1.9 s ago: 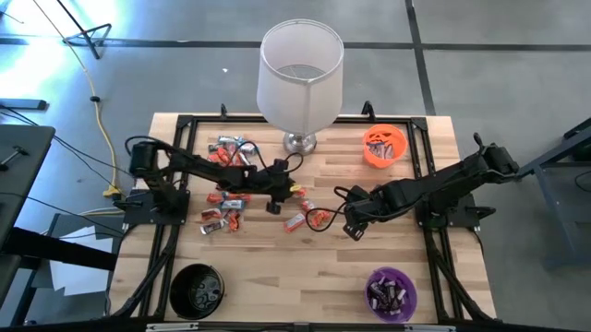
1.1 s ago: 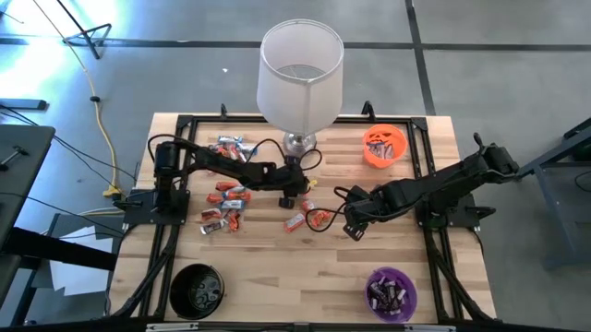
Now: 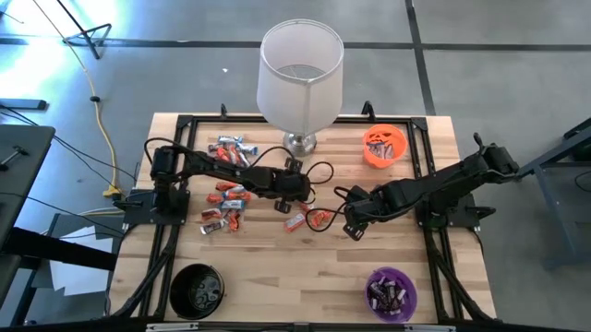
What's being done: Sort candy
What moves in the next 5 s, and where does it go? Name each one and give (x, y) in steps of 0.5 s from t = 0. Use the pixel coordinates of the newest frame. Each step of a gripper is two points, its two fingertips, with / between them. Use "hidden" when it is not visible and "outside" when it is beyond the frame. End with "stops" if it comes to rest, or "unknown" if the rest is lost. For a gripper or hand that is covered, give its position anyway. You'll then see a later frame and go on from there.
small orange wrapped candy: hidden hidden (298, 195) (298, 195) (295, 195) (287, 198) (279, 201) hidden hidden hidden hidden
robot's left gripper: (299, 179)/(297, 187) (298, 187)/(296, 195) (298, 185)/(297, 194) (300, 188)/(299, 195) (297, 189)/(297, 190) (264, 217)/(263, 222) (282, 204)/(283, 209) (277, 207)/(278, 211) (278, 205)/(279, 209) (268, 198)/(270, 202) (271, 196)/(275, 202)

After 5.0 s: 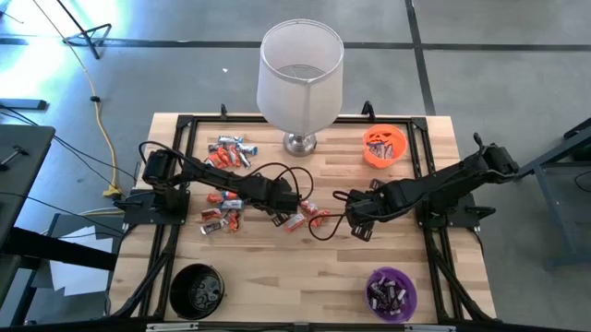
small orange wrapped candy: hidden hidden hidden hidden (229, 268) hidden (207, 297) stops
robot's left gripper: (271, 196)/(275, 202) (274, 196)/(280, 203) (276, 200)/(277, 201) (269, 215)/(271, 217) (226, 267)/(228, 269) (202, 270)/(212, 275) (259, 232)/(267, 243) (289, 218)/(294, 229) (294, 211)/(299, 222) stops

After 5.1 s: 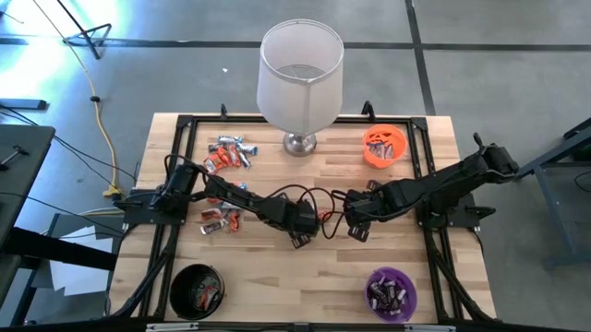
orange and white candy packet: hidden hidden hidden (283, 220) (246, 249) (210, 274) hidden (198, 292) stops
robot's left gripper: (291, 214)/(297, 224) (290, 215)/(295, 223) (288, 216)/(290, 219) (271, 218)/(274, 221) (245, 249)/(248, 252) (205, 283)/(209, 285) (190, 285)/(201, 289) (219, 262)/(231, 269) (267, 226)/(273, 239) (290, 209)/(290, 221) (307, 200)/(305, 211)

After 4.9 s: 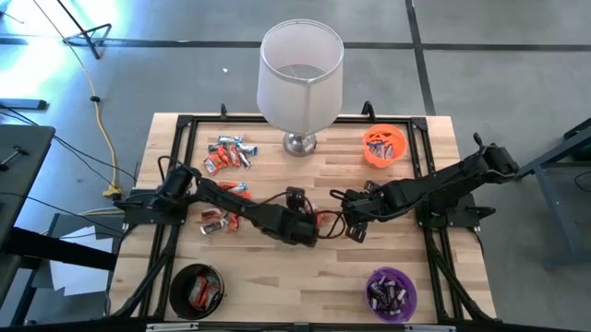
robot's left gripper: (303, 201)/(302, 212) (312, 199)/(311, 211) (314, 198)/(313, 209) (313, 199)/(313, 210) (311, 201)/(311, 207) (305, 202)/(306, 206) (295, 204)/(295, 207) (280, 207)/(281, 211) (266, 216)/(267, 219) (248, 239)/(250, 243) (211, 274)/(214, 277)

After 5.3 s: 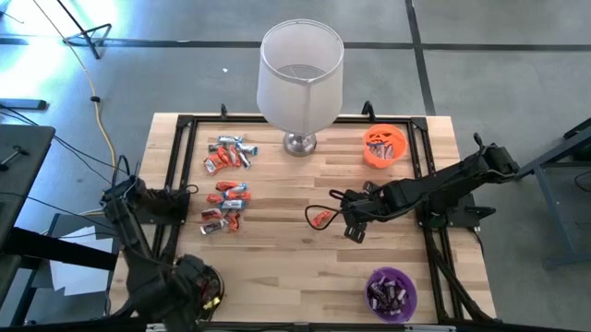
robot's left gripper: (188, 291)/(192, 293) (199, 276)/(209, 283) (244, 244)/(251, 253) (253, 239)/(260, 249) (254, 238)/(261, 247) (257, 232)/(264, 241) (277, 220)/(282, 230) (313, 211)/(316, 220) (320, 219)/(323, 228) (321, 209)/(325, 220) (320, 211)/(325, 222)
robot's right gripper: (347, 219)/(352, 209) (347, 219)/(351, 209) (347, 220)/(351, 210) (342, 217)/(347, 207) (349, 213)/(352, 201) (359, 203)/(361, 192) (359, 195)/(361, 185) stops

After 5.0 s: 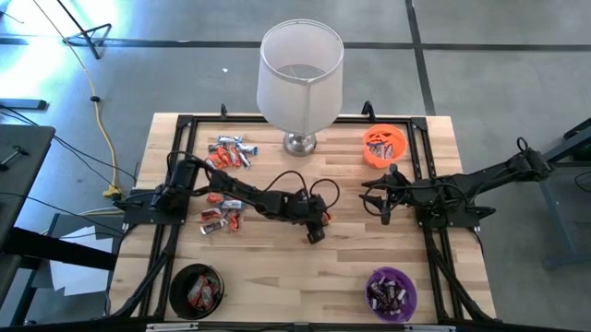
orange wrapped candy: (320, 218) (324, 217) (323, 219) (308, 217) (246, 247) (202, 280) stops
robot's left gripper: (320, 211)/(325, 222) (323, 214)/(325, 221) (325, 219)/(326, 220) (305, 217)/(306, 219) (243, 250)/(244, 251) (197, 286)/(199, 287) (196, 275)/(205, 279) (209, 226)/(217, 233) (208, 210)/(215, 217) stops

